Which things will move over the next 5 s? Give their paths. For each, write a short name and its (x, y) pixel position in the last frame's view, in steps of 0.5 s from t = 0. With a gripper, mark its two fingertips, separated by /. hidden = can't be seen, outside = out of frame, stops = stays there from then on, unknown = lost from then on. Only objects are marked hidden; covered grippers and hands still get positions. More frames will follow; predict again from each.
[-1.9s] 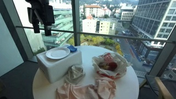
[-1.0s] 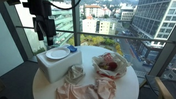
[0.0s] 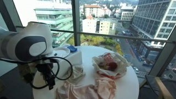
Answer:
pink cloth: (89, 91) (89, 91) (89, 91) (92, 90) (96, 90) (101, 90) (105, 90) (108, 90) stops
gripper: (51, 88)/(45, 79) (66, 93)/(61, 85) (66, 98)/(63, 90) (66, 98)/(65, 95) (80, 98)/(79, 98) (101, 96)/(101, 95) (115, 88)/(114, 88) (120, 90)/(116, 87) (100, 92)/(95, 84) (95, 91)/(92, 83) (103, 96)/(99, 87)

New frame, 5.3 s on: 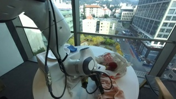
pink cloth: (109, 90) (109, 89) (110, 85) (114, 78) (113, 88) (113, 93) (113, 92) stops
gripper: (102, 94)/(100, 88) (100, 89)/(99, 88) (105, 75)/(105, 74) (114, 66)/(114, 65) (106, 81)/(106, 81) (113, 97)/(112, 95) (120, 94)/(115, 87) (104, 76)/(99, 70) (78, 71)/(74, 64) (71, 72)/(65, 67) (78, 74)/(69, 72)

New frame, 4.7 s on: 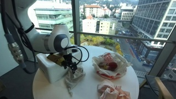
light grey cloth: (75, 77) (75, 77) (75, 77) (75, 77) (75, 76) (74, 80) (73, 85) (72, 91) (75, 93) (76, 95) (78, 95)
gripper: (74, 73)/(66, 69) (79, 74)/(69, 73) (80, 73)/(70, 74) (79, 74)/(73, 76) (78, 72)/(77, 73) (80, 71)/(79, 71) (74, 84)/(73, 85) (72, 89)/(70, 89) (78, 87)/(77, 87) (88, 89)/(84, 91) (90, 86)/(80, 92)

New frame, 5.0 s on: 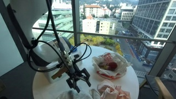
light grey cloth: (78, 95) (78, 95) (78, 95) (78, 95) (78, 95) (79, 94) (81, 91) (83, 88) (84, 86) (85, 85) (86, 85)
gripper: (90, 86)/(80, 92) (78, 88)/(68, 88) (65, 86)/(60, 80) (68, 91)/(66, 82) (69, 95)/(69, 86) (70, 94)/(70, 91) (71, 94)/(71, 93) (80, 81)/(80, 81) (83, 69)/(82, 69) (81, 69)/(80, 68) (81, 78)/(80, 72)

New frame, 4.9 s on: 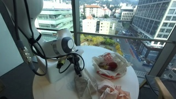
gripper: (80, 76)/(80, 71) (85, 86)/(84, 78) (88, 90)/(90, 80) (86, 90)/(90, 81) (84, 89)/(88, 80) (86, 91)/(91, 82) (87, 94)/(93, 85) (84, 93)/(90, 85) (85, 89)/(88, 85) (88, 87)/(88, 87) (93, 81)/(93, 81)

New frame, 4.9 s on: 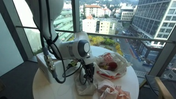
light grey cloth: (86, 83) (86, 77) (87, 70) (83, 70) (76, 76) (73, 85) (74, 87) (75, 88) stops
gripper: (92, 83)/(92, 82) (97, 70)/(98, 69) (94, 49)/(94, 49) (73, 49)/(73, 49) (61, 65)/(61, 65) (54, 87)/(54, 87) (58, 98)/(59, 94) (69, 86)/(68, 78) (73, 79)/(68, 72) (70, 81)/(63, 75) (75, 84)/(67, 78)

